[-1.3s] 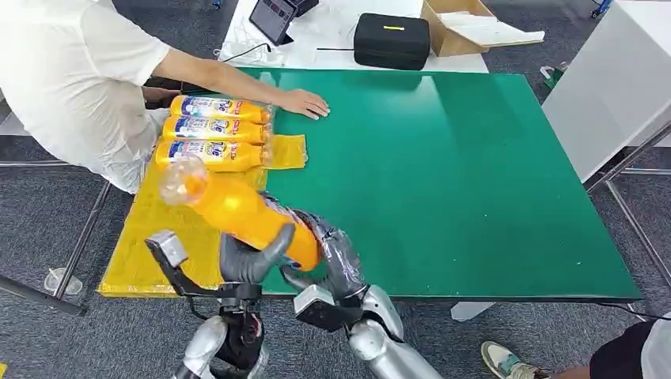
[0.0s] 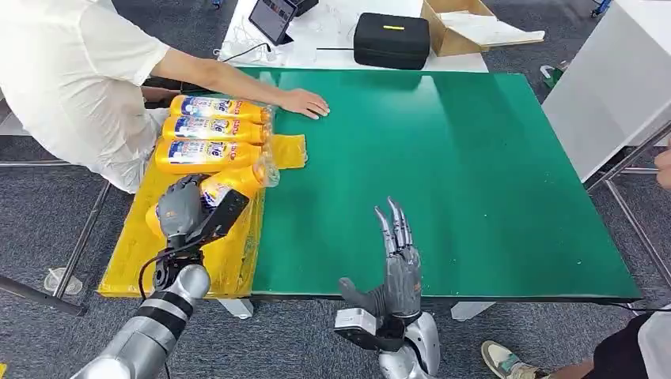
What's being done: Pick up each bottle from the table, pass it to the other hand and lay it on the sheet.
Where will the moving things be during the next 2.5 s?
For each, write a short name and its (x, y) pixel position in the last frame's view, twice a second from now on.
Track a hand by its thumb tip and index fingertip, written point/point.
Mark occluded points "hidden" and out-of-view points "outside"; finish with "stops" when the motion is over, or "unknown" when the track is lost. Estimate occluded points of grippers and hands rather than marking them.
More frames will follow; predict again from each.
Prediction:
orange juice bottle: (210, 197) (229, 217) (238, 216) (241, 215) (245, 217) (248, 219)
left robot hand: (221, 215)/(208, 176) (232, 232)/(235, 195) (235, 245)/(252, 196) (235, 248)/(257, 195) (242, 250)/(269, 194) (251, 250)/(285, 192)
right robot hand: (343, 281)/(375, 207) (359, 276)/(386, 202) (357, 275)/(384, 199) (341, 268)/(380, 199) (333, 261)/(379, 200) (338, 259)/(380, 201)

